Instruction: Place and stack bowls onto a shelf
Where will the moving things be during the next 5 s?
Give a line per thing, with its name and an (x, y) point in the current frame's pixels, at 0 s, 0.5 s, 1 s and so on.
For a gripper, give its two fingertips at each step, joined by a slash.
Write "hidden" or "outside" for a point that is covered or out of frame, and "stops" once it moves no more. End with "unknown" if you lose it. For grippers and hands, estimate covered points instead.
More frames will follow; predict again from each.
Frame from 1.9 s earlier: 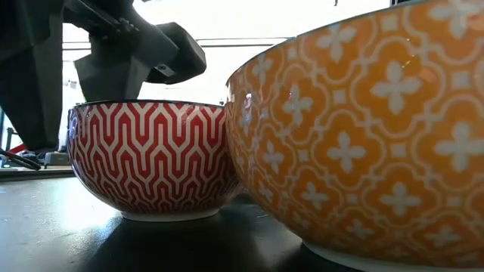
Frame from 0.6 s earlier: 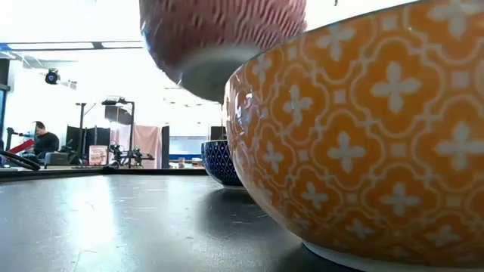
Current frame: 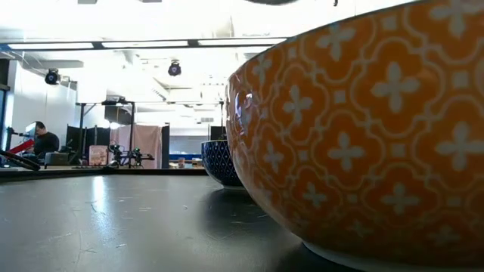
red patterned bowl: (271, 0) hidden hidden hidden hidden hidden hidden hidden hidden (327, 2) (329, 14)

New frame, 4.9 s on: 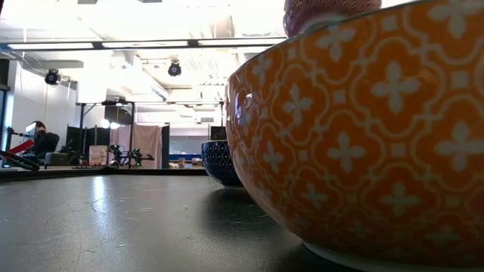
red patterned bowl: (332, 12) (313, 24) hidden hidden hidden hidden hidden hidden hidden hidden hidden
orange floral bowl: (393, 139) (393, 139) (393, 139) (393, 139) (393, 139) (393, 139) (393, 139) (393, 139) (391, 137) (360, 113) (330, 88)
left black gripper: outside outside (246, 11)/(250, 8) (245, 10)/(250, 7) (245, 12)/(250, 8) (230, 36)/(236, 32) (220, 50)/(227, 47) outside (308, 48)/(338, 56) (278, 39)/(310, 42) (249, 30)/(282, 29)
right black gripper: outside (305, 23)/(309, 21) (296, 51)/(301, 50) (292, 68)/(297, 66) (291, 71)/(296, 69) (297, 56)/(303, 55) (301, 47)/(308, 47) outside (363, 26)/(371, 26) outside outside

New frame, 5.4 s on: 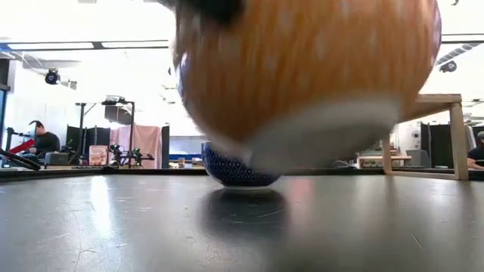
orange floral bowl: (307, 70) (303, 14) (309, 1) hidden hidden hidden hidden hidden hidden (353, 6) (334, 29)

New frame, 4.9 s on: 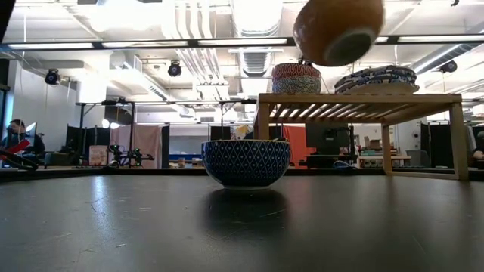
orange floral bowl: (339, 29) (317, 32) (304, 41) (298, 54) (296, 63) stops
right black gripper: outside (309, 32)/(310, 28) (302, 39)/(304, 36) (294, 52)/(297, 49) (292, 61)/(296, 59) (292, 60)/(296, 58) (293, 60)/(296, 58) (293, 54)/(296, 52) (303, 44)/(305, 42) (330, 44)/(331, 40) (358, 43)/(356, 39)

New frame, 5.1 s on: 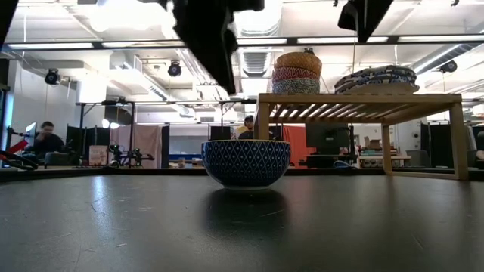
dark blue patterned bowl: (246, 164) (246, 164) (241, 164) (248, 149) (296, 94) (351, 25) (361, 6) (369, 3) (377, 1) (374, 0) (383, 0)
left black gripper: (230, 86)/(232, 94) (228, 135)/(234, 139) (228, 159)/(233, 157) (250, 147)/(250, 142) (295, 81)/(292, 77) (330, 9)/(327, 9) outside outside outside outside outside
right black gripper: (363, 43)/(361, 39) (366, 43)/(364, 39) (367, 45)/(365, 41) (369, 49)/(366, 45) (370, 49)/(366, 45) (371, 40)/(366, 38) (371, 30)/(366, 29) (372, 22)/(367, 20) (374, 13)/(369, 11) outside outside

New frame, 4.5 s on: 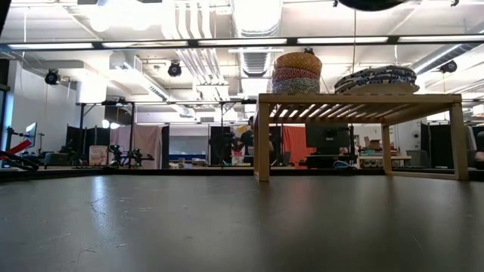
dark blue patterned bowl: (374, 0) (383, 0) (388, 17) (369, 42) (325, 35) (304, 33) (304, 51) (302, 55) (300, 58) stops
left black gripper: outside outside outside outside (292, 21)/(297, 14) (293, 38)/(299, 29) (293, 38)/(299, 28) (291, 39)/(299, 28) (291, 39)/(299, 28) (290, 37)/(298, 26) (271, 25)/(281, 13)
right black gripper: outside outside outside (392, 16)/(378, 20) (330, 21)/(329, 21) (300, 24)/(303, 24) (294, 42)/(299, 42) (290, 47)/(295, 46) (286, 53)/(292, 51) (285, 53)/(292, 50) (289, 37)/(297, 39)

